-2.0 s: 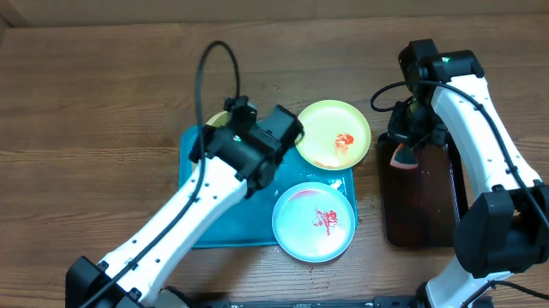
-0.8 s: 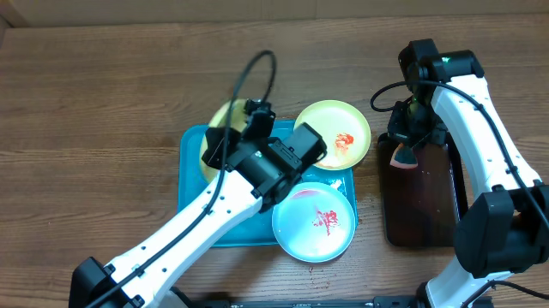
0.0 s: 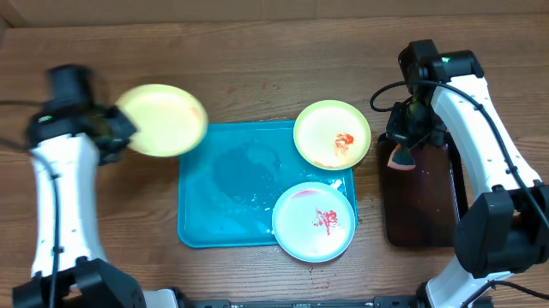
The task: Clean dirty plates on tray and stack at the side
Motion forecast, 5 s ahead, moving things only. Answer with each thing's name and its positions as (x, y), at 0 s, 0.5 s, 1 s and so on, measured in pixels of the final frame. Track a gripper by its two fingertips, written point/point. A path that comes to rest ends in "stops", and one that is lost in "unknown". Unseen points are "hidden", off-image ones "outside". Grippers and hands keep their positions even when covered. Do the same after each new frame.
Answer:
yellow plate: (161, 121) (143, 144) (131, 157) stops
yellow plate: (332, 134) (332, 134) (332, 134) (332, 134) (332, 134) (332, 134) (332, 134) (332, 134) (332, 134) (324, 135) (283, 136)
robot's left gripper: (125, 138)/(125, 138) (100, 181)/(100, 181) (100, 191)/(110, 176) (172, 128)/(195, 119) (262, 123)/(294, 126) (271, 133)/(295, 128) (282, 133)/(314, 125) (282, 151)/(311, 140) (295, 150)/(313, 142) (296, 148)/(296, 148) (249, 152)/(250, 152)

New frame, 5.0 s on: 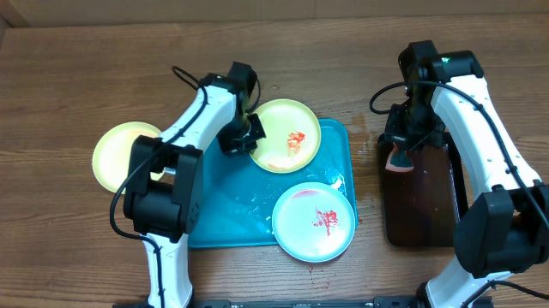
yellow plate: (283, 136) (270, 149) (264, 157) (267, 157) (273, 156) (279, 154) (284, 153) (286, 152) (289, 150) stops
light blue plate: (314, 222) (314, 222) (314, 222) (314, 222) (318, 220) (321, 219) (325, 217) (329, 215) (333, 213) stops
teal tray: (267, 183) (267, 183) (267, 183) (267, 183) (269, 182) (272, 182) (275, 181) (277, 180) (279, 179) stops
pink and green sponge: (399, 159) (383, 150) (298, 147) (262, 166) (276, 161) (291, 157) (299, 155) (297, 158) (296, 162) (304, 162) (309, 142)
robot's left gripper: (249, 152)/(250, 152) (234, 161)/(234, 161) (227, 165)/(228, 165) (231, 162)/(231, 162) (237, 157)/(237, 157) (242, 156)/(242, 156) (248, 153)/(249, 153) (248, 154)/(248, 154) (248, 154)/(248, 154) (253, 154)/(254, 154) (254, 155)/(254, 155)
robot's right gripper: (409, 151)/(409, 151) (387, 143)/(387, 143) (304, 143)/(304, 143) (262, 161)/(262, 161) (258, 161)/(258, 161) (282, 160)/(282, 160) (319, 148)/(319, 148) (268, 171)/(268, 171) (286, 168)/(286, 168) (317, 159)/(317, 159) (322, 138)/(323, 138)

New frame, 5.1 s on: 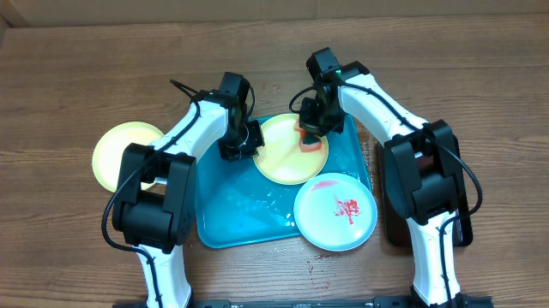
yellow plate: (291, 149) (290, 149) (290, 149) (291, 149) (291, 149) (277, 142) (263, 135) (250, 127) (233, 133) (218, 131) (204, 116)
pink and green sponge: (309, 138) (287, 139) (296, 146) (304, 153) (312, 160) (327, 143) (341, 126) (356, 110) (376, 112) (389, 113) (389, 113)
robot's left gripper: (254, 155)/(254, 155) (254, 156)/(254, 156) (254, 156)/(254, 156) (253, 157)/(254, 156) (254, 157)/(254, 157) (254, 157)/(254, 157) (240, 154)/(240, 154) (210, 135)/(211, 134) (203, 144)/(204, 144) (183, 135)/(183, 135) (185, 96)/(185, 96)
robot's right gripper: (313, 132)/(313, 132) (287, 137)/(287, 137) (282, 160)/(282, 160) (297, 173)/(297, 173) (326, 158)/(326, 158) (329, 130)/(329, 130) (347, 104)/(348, 104) (364, 101)/(365, 101) (391, 102)/(391, 102) (396, 104)/(396, 104) (396, 104)/(396, 104)

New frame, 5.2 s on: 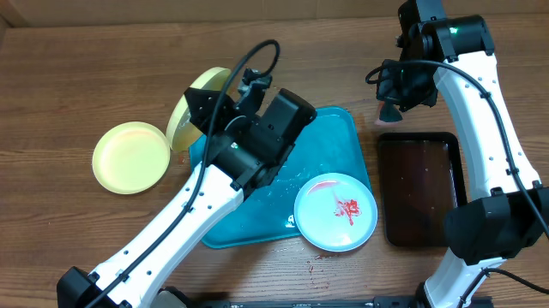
yellow plate: (131, 157) (131, 157) (131, 157) (131, 157) (131, 157) (131, 157) (131, 157) (133, 155) (135, 149) stops
yellow plate: (199, 110) (217, 108) (216, 121) (216, 133) (176, 153) (132, 160) (125, 160) (131, 154) (135, 147) stops
robot's left gripper: (188, 93)/(189, 93) (212, 90)/(212, 90) (215, 103)/(215, 104) (196, 145)/(197, 145) (135, 169)/(135, 169) (102, 194)/(102, 194) (111, 199)/(111, 198) (110, 196)/(117, 181) (120, 181)/(129, 166) (149, 163)/(158, 156) (255, 173)/(275, 172)

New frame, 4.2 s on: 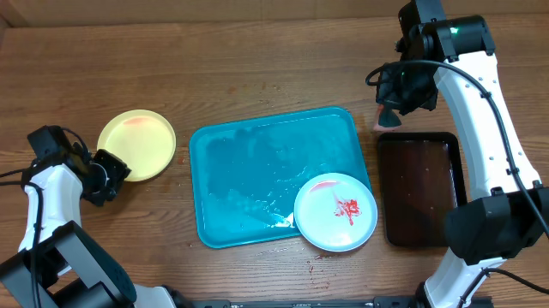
light blue plate: (335, 212) (335, 212) (335, 212) (337, 212) (339, 212) (340, 209) (335, 205) (302, 183) (284, 170) (285, 170) (289, 172)
pink and green sponge: (387, 118) (387, 118) (387, 118) (387, 118) (388, 119) (388, 120) (388, 120) (381, 115) (328, 140) (287, 167) (296, 171)
robot's left gripper: (124, 182)/(130, 171) (196, 156)/(214, 152) (274, 185)/(294, 183) (287, 204)/(304, 198) (299, 219)/(315, 214) (297, 218)/(310, 214) (304, 216)/(304, 216) (255, 184)/(255, 184) (247, 181)/(248, 181) (249, 177)/(249, 177) (251, 177)/(252, 177)
robot's right gripper: (394, 109)/(394, 109) (394, 109)/(394, 109) (394, 110)/(394, 110) (394, 110)/(394, 110) (394, 110)/(395, 110) (395, 111)/(395, 111) (395, 112)/(395, 112) (388, 108)/(388, 108) (325, 133)/(326, 133) (288, 165)/(288, 165) (300, 174)/(300, 174)

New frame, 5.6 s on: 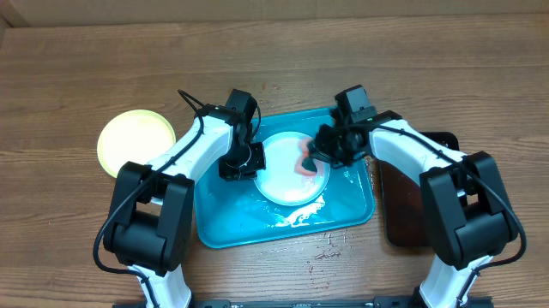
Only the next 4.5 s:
light blue plate: (291, 169) (291, 173) (294, 172) (297, 176) (295, 181) (293, 179) (295, 172) (297, 169) (297, 172) (296, 175)
pink and green sponge: (307, 160) (274, 177) (285, 168) (314, 170) (307, 188) (286, 189) (302, 177) (313, 171) (301, 179) (289, 187)
robot's right gripper: (315, 156)/(315, 156) (275, 172)/(275, 172) (297, 162)/(297, 162) (327, 174)/(328, 174) (303, 189)/(303, 189) (284, 188)/(284, 188) (319, 169)/(319, 169) (335, 173)/(335, 173) (307, 189)/(307, 189) (299, 182)/(299, 182)

